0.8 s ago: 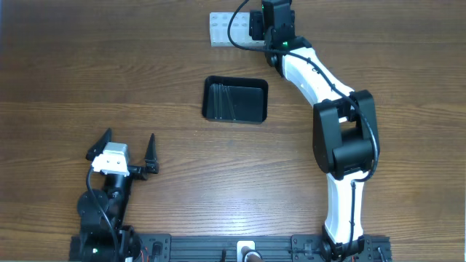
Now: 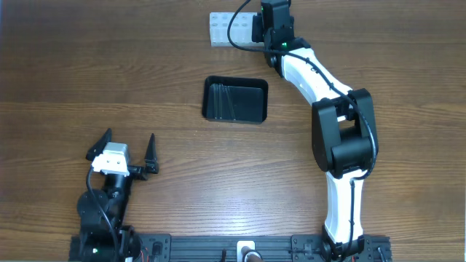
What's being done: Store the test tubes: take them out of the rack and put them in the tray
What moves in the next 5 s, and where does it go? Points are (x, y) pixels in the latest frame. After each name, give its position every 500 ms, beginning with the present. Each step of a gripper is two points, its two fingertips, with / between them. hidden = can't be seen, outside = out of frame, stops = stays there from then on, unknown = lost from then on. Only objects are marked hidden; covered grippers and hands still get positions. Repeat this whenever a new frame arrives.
clear glass test tube: hidden hidden hidden hidden hidden (242, 92) (242, 100) (241, 103) stops
right gripper: (264, 23)/(269, 23) (264, 23)/(269, 23) (262, 22)/(267, 22) (265, 19)/(270, 19) (278, 26)/(284, 26) (248, 74)/(254, 74) (241, 90)/(246, 90) (239, 93)/(245, 94) (257, 71)/(270, 71) (300, 30)/(331, 29) (312, 61)/(371, 61)

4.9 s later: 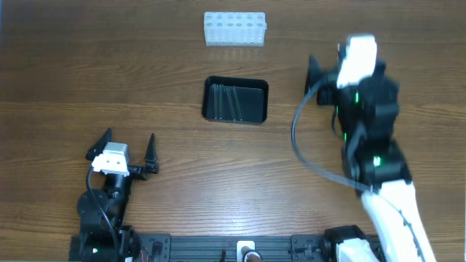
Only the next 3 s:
right gripper: (312, 55)/(371, 55) (314, 85)/(368, 86) (317, 115)/(364, 117) (319, 129)/(364, 131) stops

